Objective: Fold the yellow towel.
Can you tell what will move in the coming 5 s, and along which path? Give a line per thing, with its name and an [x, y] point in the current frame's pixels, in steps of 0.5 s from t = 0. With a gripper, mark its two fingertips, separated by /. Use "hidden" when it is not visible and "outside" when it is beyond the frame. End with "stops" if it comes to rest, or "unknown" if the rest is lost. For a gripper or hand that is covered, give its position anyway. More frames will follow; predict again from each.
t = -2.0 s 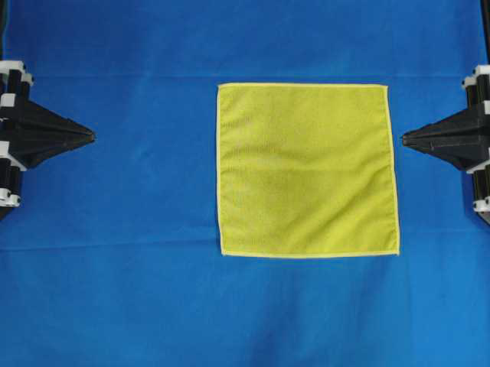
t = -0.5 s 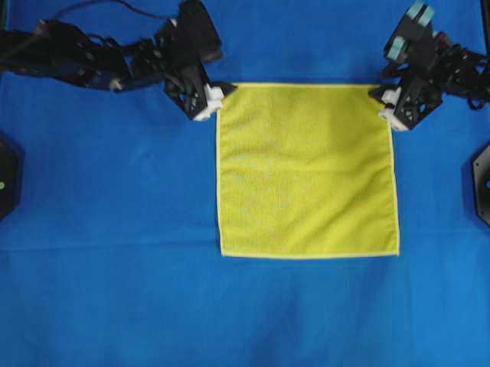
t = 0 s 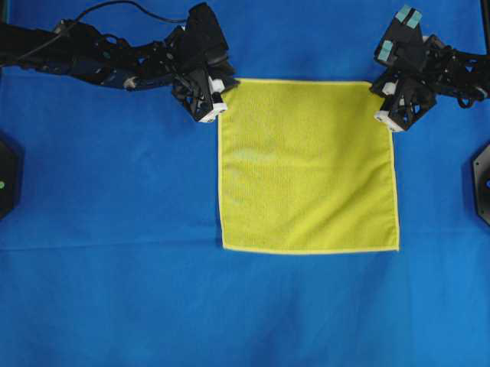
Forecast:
yellow towel: [308, 167] [307, 162] [308, 162] [310, 184] [312, 202] [311, 204] [311, 204] [311, 204] [310, 204] [309, 203] [308, 201]
robot's left gripper: [231, 67]/[238, 83] [233, 71]/[235, 76] [237, 69]/[239, 75] [243, 135]/[243, 141] [242, 219]/[241, 225] [241, 234]/[240, 240] [253, 215]/[245, 260] [255, 164]/[252, 207] [254, 140]/[254, 181] [243, 134]/[245, 163] [240, 156]/[239, 163]
robot's right gripper: [369, 92]/[376, 80] [374, 82]/[381, 70] [384, 85]/[392, 73] [390, 156]/[396, 144] [394, 222]/[398, 209] [388, 234]/[391, 220] [383, 251]/[390, 212] [383, 195]/[396, 155] [382, 179]/[397, 141] [378, 178]/[394, 143] [384, 166]/[389, 153]

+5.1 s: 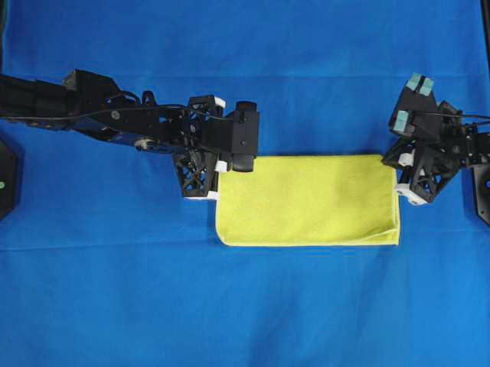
yellow towel: [308, 200] [314, 159] [321, 153] [327, 139] [325, 139] [347, 141] [363, 148] [334, 154] [313, 154] [304, 151] [299, 149]
robot's left gripper: [242, 155]/[241, 162] [250, 131]/[249, 139] [254, 147]/[253, 155] [295, 211]/[294, 220] [334, 219]/[333, 228] [361, 225]/[360, 234] [407, 231]/[406, 240] [329, 230]/[329, 238] [288, 234]/[288, 241] [283, 241]/[279, 266] [278, 220]/[272, 266]
robot's right gripper: [383, 164]/[388, 152] [404, 134]/[412, 120] [404, 116]/[413, 103] [368, 57]/[377, 43] [317, 37]/[326, 23] [344, 38]/[354, 24] [374, 45]/[384, 32] [305, 59]/[312, 46] [285, 65]/[292, 52] [287, 72]/[301, 49] [280, 84]/[300, 46]

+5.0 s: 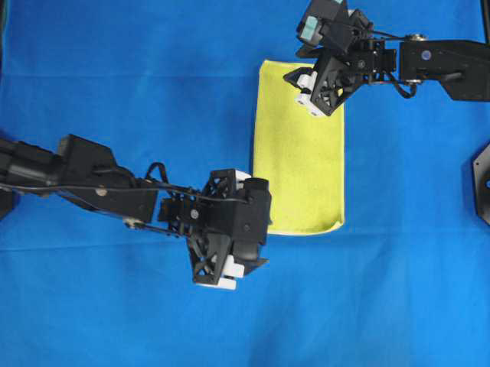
yellow towel: [299, 149] [299, 149] [299, 149] [299, 149] [299, 149] [299, 149] [299, 149] [299, 145] [300, 140] [300, 146] [300, 161]
robot's left gripper: [278, 220]/[272, 266] [249, 158]/[244, 209] [183, 104]/[184, 156] [177, 104]/[178, 155] [241, 68]/[249, 116] [267, 42]/[280, 80] [270, 42]/[282, 71] [273, 58]/[275, 64] [277, 53]/[279, 59] [275, 45]/[278, 52] [267, 89]/[268, 96]
robot's right gripper: [280, 84]/[300, 47] [314, 102]/[332, 57] [370, 131]/[382, 83] [370, 137]/[380, 89] [356, 83]/[379, 44] [333, 76]/[356, 43] [329, 83]/[351, 53] [337, 75]/[345, 65] [337, 73]/[345, 62] [340, 59]/[349, 48] [337, 105]/[343, 91]

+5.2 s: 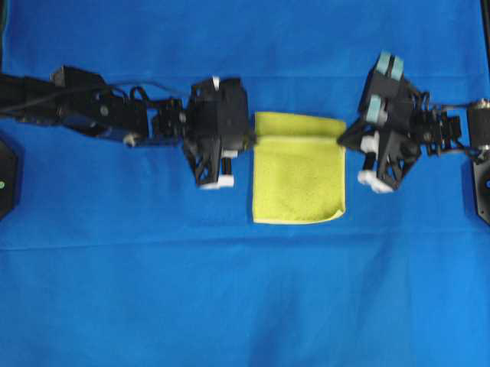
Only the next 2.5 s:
yellow towel: [299, 168] [299, 180] stops
robot's left gripper: [263, 136]/[264, 143] [259, 190]/[258, 197] [258, 202]/[257, 209] [263, 190]/[257, 230] [261, 178]/[254, 221] [206, 157]/[199, 205]
robot's right gripper: [338, 146]/[343, 132] [341, 203]/[343, 188] [335, 216]/[337, 201] [329, 237]/[336, 195] [339, 227]/[345, 183] [384, 197]/[385, 144]

